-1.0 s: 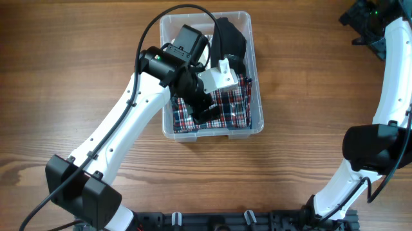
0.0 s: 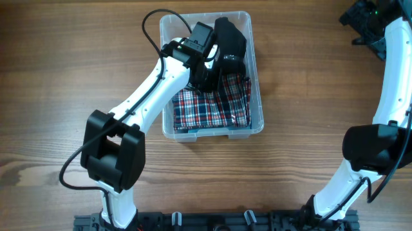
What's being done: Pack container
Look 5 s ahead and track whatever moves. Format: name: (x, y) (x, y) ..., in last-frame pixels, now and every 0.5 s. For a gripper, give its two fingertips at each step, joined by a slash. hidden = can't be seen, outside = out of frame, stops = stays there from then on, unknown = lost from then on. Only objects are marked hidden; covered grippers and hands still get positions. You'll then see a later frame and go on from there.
robot's left gripper: (213, 87)/(213, 87) (179, 63)/(215, 67) (157, 93)/(195, 98) (160, 97)/(197, 103) (138, 125)/(169, 134) (135, 119)/(166, 131) (121, 120)/(153, 128) stops
robot's right gripper: (350, 23)/(378, 47) (350, 23)/(378, 47) (350, 23)/(378, 47) (350, 23)/(378, 47) (350, 23)/(378, 47) (350, 23)/(378, 47) (350, 23)/(378, 47) (349, 23)/(378, 47) (338, 20)/(368, 43) (323, 8)/(363, 32) (332, 76)/(366, 91)

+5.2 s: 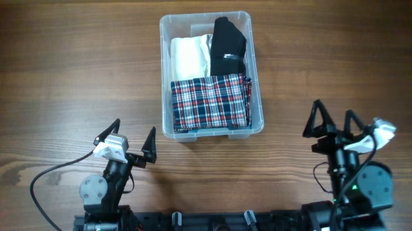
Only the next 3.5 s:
robot's right gripper: (319, 99)/(349, 108) (306, 111)/(337, 111) (303, 112)/(334, 112) (296, 116)/(327, 118) stops

